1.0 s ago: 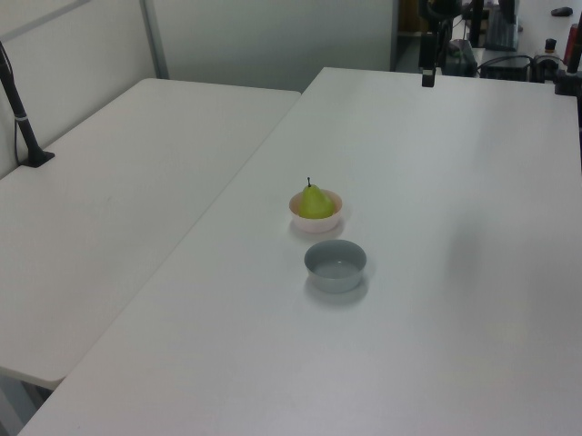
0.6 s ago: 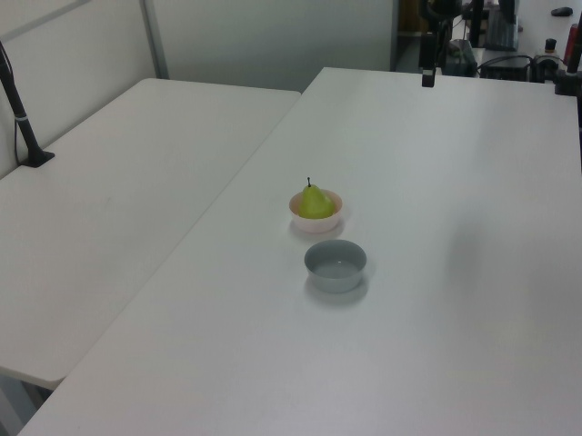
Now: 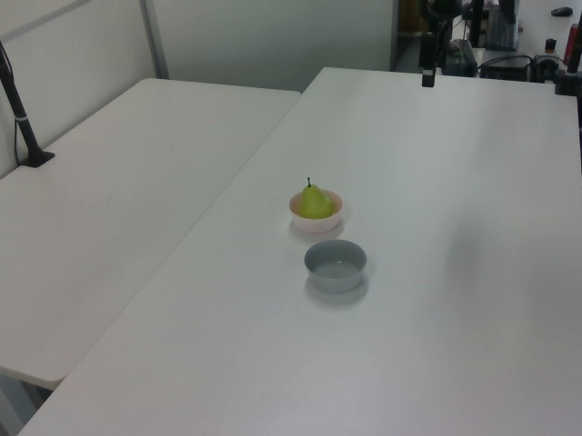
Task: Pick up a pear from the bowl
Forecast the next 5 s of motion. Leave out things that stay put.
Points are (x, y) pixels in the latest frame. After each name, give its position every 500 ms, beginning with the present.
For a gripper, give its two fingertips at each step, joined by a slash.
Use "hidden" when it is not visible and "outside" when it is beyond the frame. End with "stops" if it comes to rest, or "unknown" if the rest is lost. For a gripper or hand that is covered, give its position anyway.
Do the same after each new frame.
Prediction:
green pear: (316, 205) (316, 205) (316, 205) (316, 205) (316, 205) (316, 205) (316, 205) (313, 204) (311, 203) (308, 199) (318, 182)
gripper: (439, 67)/(428, 86) (439, 67)/(428, 86) (422, 77)/(411, 95) (384, 104)/(373, 122) (344, 151)/(335, 172) (326, 179)/(317, 200) (322, 189)/(313, 210) (317, 192)/(312, 206) (316, 192)/(311, 204) (314, 188)/(309, 200) (321, 172)/(316, 185)

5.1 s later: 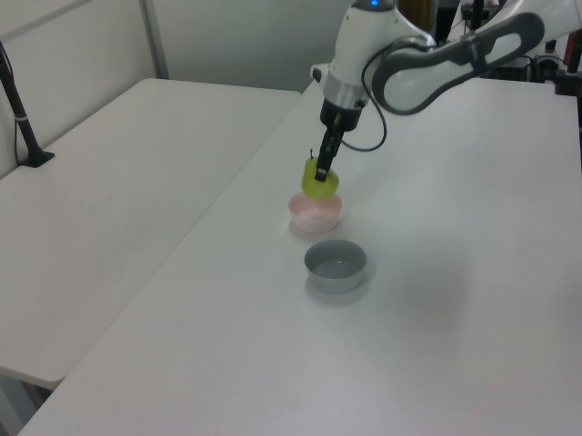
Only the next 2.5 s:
green pear: (320, 179) (331, 134) (322, 143) (314, 163) stops
gripper: (324, 167)/(319, 180) (342, 118)/(334, 129) (328, 130)/(319, 140) (321, 152)/(313, 163) (324, 124)/(311, 142) (378, 85)/(366, 104)

